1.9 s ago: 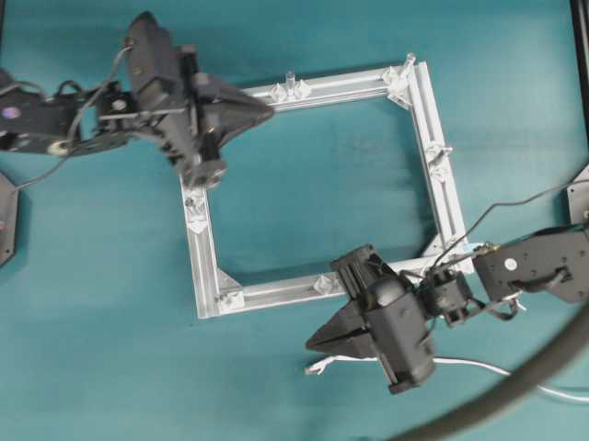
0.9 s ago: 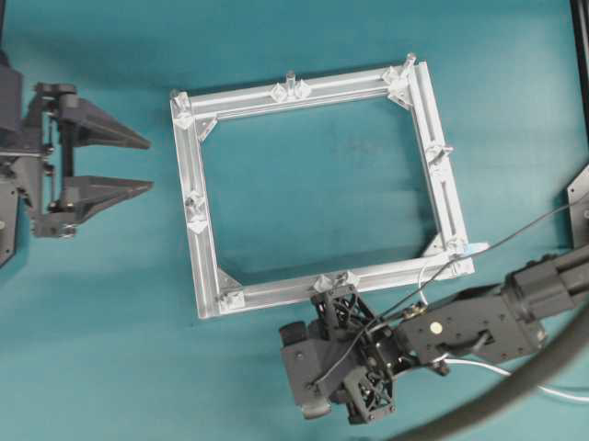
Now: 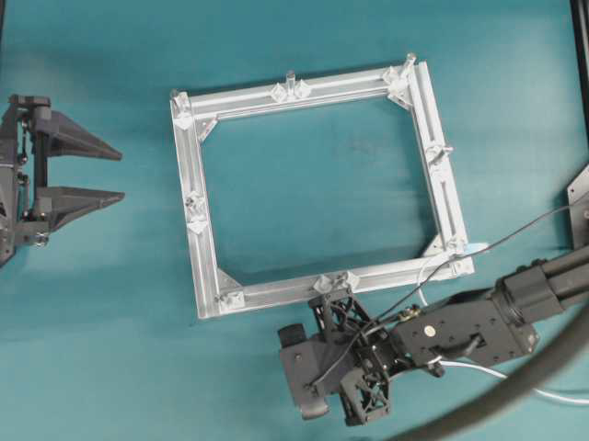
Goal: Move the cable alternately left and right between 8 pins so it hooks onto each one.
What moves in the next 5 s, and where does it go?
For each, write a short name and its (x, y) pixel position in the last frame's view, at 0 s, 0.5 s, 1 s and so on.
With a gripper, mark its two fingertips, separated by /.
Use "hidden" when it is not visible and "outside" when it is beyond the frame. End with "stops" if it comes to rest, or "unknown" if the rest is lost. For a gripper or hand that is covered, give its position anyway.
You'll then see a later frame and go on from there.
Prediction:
white cable: (497, 335) (506, 339) (506, 335) (493, 318) (482, 308) (471, 310) (454, 313) (433, 311) (413, 305) (406, 297) (392, 288)
robot's left gripper: (117, 139)/(118, 200) (116, 143)/(117, 203) (96, 142)/(96, 205) (63, 141)/(62, 205) (66, 155)/(61, 219) stops
robot's right gripper: (311, 374)/(307, 362) (333, 357)/(332, 343) (369, 301)/(378, 290) (325, 210)/(335, 203) (284, 206)/(291, 196) (256, 256)/(257, 243) (233, 316)/(231, 302) (193, 351)/(191, 337) (142, 308)/(146, 295) (175, 254)/(184, 245) (242, 211)/(252, 204)

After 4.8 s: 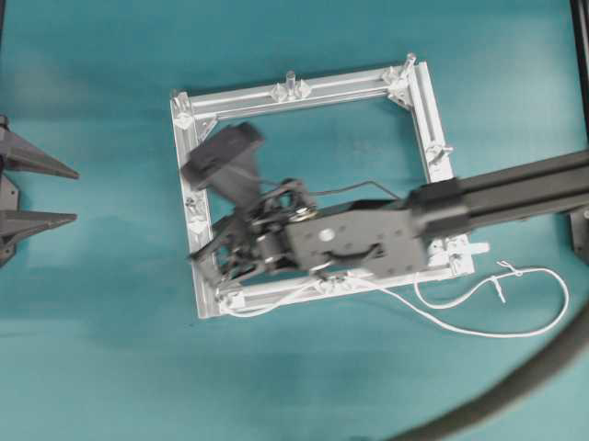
white cable: (401, 292) (377, 283) (355, 274) (337, 271) (317, 269) (311, 263) (309, 258) (305, 251) (304, 250) (298, 235) (295, 214)
robot's right gripper: (217, 231)/(227, 223) (221, 165)/(230, 157) (168, 150)/(174, 140) (135, 115)/(140, 104) (143, 63)/(151, 53) (171, 58)/(179, 49) (197, 79)/(206, 71) (220, 130)/(228, 121) (212, 154)/(219, 144) (305, 141)/(312, 132) (388, 111)/(396, 102)

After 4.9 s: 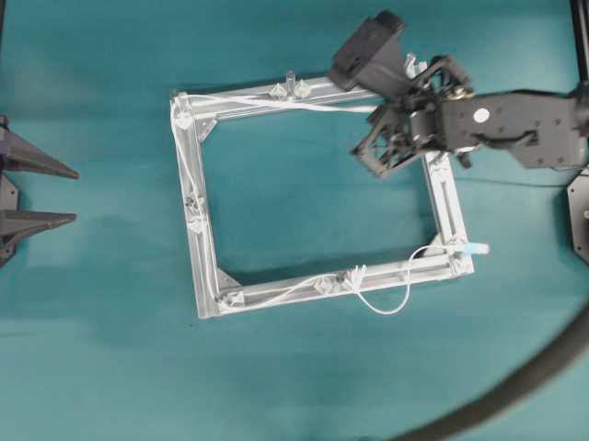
white cable: (295, 216) (295, 204) (295, 198) (295, 197) (297, 196) stops
robot's right gripper: (376, 119)/(384, 110) (411, 67)/(418, 58) (432, 35)/(438, 26) (430, 41)/(436, 32) (427, 74)/(434, 67) (429, 98)/(437, 92) (414, 114)/(421, 108) (415, 120)/(422, 114) (410, 129)/(440, 107) (400, 114)/(428, 89) (413, 137)/(431, 108)

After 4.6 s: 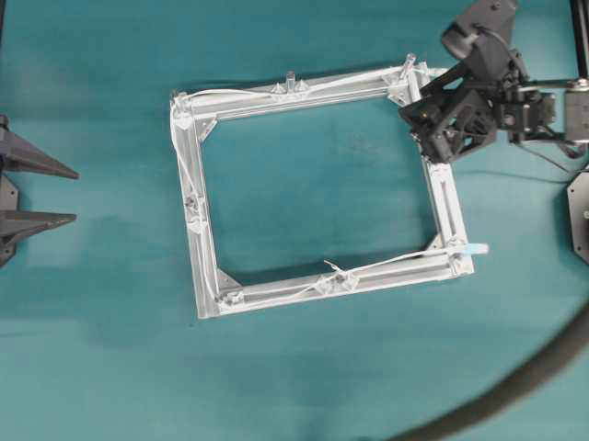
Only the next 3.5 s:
robot's right gripper: (397, 114)/(424, 88) (421, 142)/(436, 109) (495, 143)/(502, 97) (520, 162)/(524, 116) (519, 174)/(521, 129) stops

